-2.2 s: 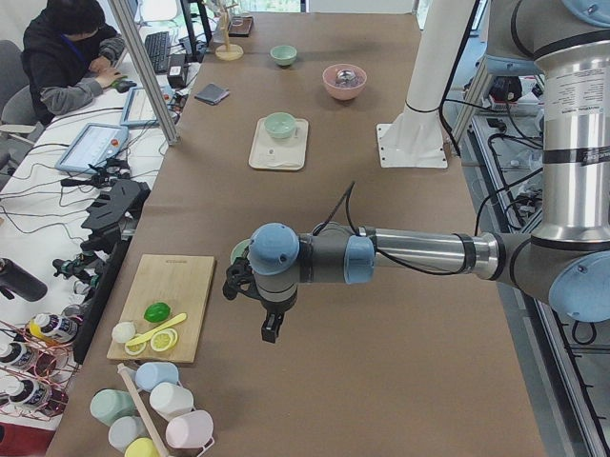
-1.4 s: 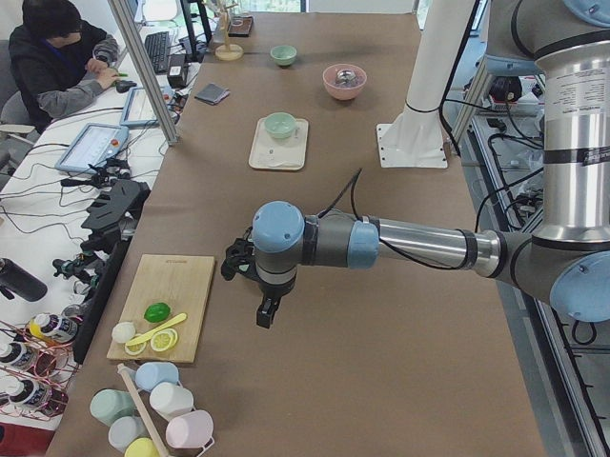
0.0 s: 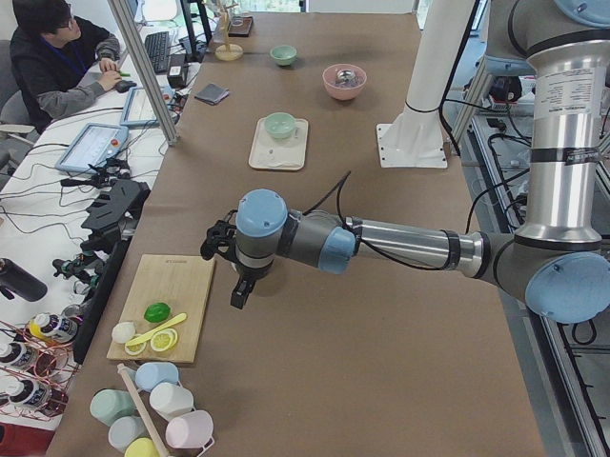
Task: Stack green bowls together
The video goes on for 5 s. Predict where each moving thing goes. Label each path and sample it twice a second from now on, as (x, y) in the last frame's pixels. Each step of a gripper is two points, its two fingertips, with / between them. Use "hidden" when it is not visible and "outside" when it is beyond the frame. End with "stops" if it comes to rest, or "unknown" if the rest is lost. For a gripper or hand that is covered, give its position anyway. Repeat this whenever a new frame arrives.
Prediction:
light green bowl: hidden hidden (251, 259) (251, 259) (251, 259) (251, 259) (251, 260) (252, 241) (253, 215) (254, 190) (264, 158)
robot's left gripper: (242, 302)/(258, 271) (252, 297)/(263, 267) (258, 290)/(262, 263) (245, 284)/(248, 258) (244, 284)/(248, 259) (247, 288)/(252, 265) (248, 287)/(252, 267) (250, 274)/(251, 273) (253, 252)/(253, 251) (253, 213)/(253, 212) (263, 172)/(263, 171)
robot's right gripper: (301, 7)/outside (297, 19)/(295, 11) (296, 26)/(295, 18) stops

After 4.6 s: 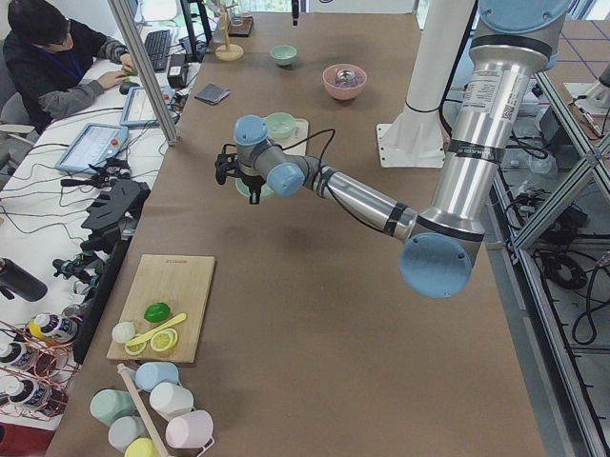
light green bowl: (254, 184) (267, 149) (275, 121) (277, 110) (277, 113) (277, 116) (277, 119) stops
robot's left gripper: (256, 203)/(256, 202) (266, 160)/(266, 160) (281, 131)/(281, 131) (281, 123)/(281, 122) (281, 124)/(281, 124) (280, 127)/(280, 127) (280, 130)/(280, 129) stops

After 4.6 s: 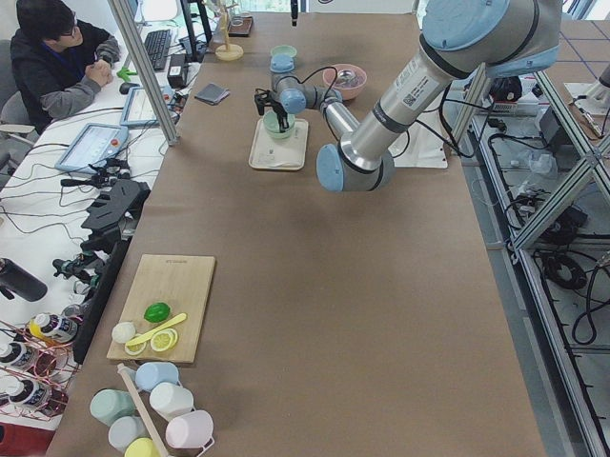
robot's left gripper: (282, 133)/(282, 133) (282, 133)/(282, 133) (282, 136)/(282, 133) (284, 129)/(280, 113) (284, 139)/(281, 121) (269, 168)/(271, 148) (245, 230)/(257, 206) (243, 262)/(259, 236) stops
robot's right gripper: (294, 27)/(293, 18) (294, 27)/(293, 18) (294, 27)/(293, 18) (294, 27)/(293, 18) (294, 27)/(293, 18) (291, 31)/(290, 21) (283, 38)/(284, 29) (282, 47)/(283, 39) (283, 52)/(284, 45) (283, 53)/(284, 48) (281, 52)/(281, 51)

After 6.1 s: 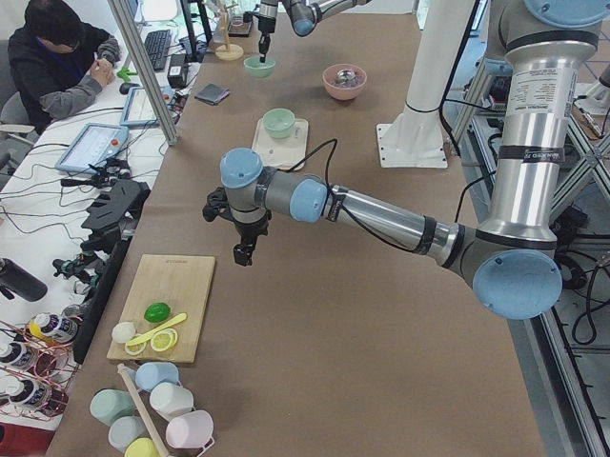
light green bowl: (259, 66) (262, 82) (265, 95) (269, 102) (274, 109) (276, 112) (278, 114) (279, 116) stops
robot's right gripper: (263, 63)/(263, 63) (264, 80)/(265, 79) (272, 94)/(272, 94) (277, 102)/(277, 101) (278, 103)/(279, 103) (281, 108)/(281, 107) (283, 110)/(283, 109) stops

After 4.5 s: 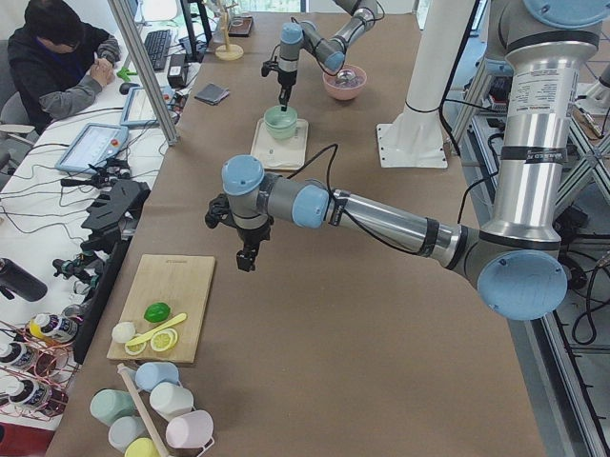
robot's left gripper: (251, 268)/(266, 241) (251, 268)/(266, 241) (251, 268)/(266, 240) (251, 268)/(266, 241) (251, 268)/(266, 241) (251, 268)/(266, 240) (251, 267)/(266, 240) (251, 269)/(266, 241) (253, 281)/(266, 253) (259, 300)/(272, 269) (274, 324)/(283, 290)
robot's right gripper: (284, 112)/(284, 111) (284, 113)/(284, 112) (284, 112)/(284, 112) (283, 112)/(283, 112) (283, 112)/(283, 112) (281, 114)/(282, 110) (279, 115)/(283, 105) (278, 108)/(281, 96) (270, 80)/(271, 69) (267, 48)/(265, 37) (277, 18)/(275, 8)

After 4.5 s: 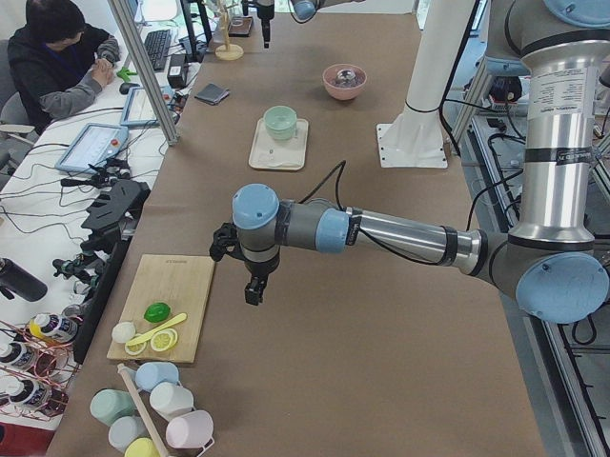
robot's left gripper: (258, 300)/(271, 269) (273, 324)/(282, 290) (273, 324)/(283, 290) (270, 316)/(281, 283) stops
robot's right gripper: (267, 49)/(265, 38) (277, 19)/(274, 9) (295, 8)/outside (301, 5)/outside stops

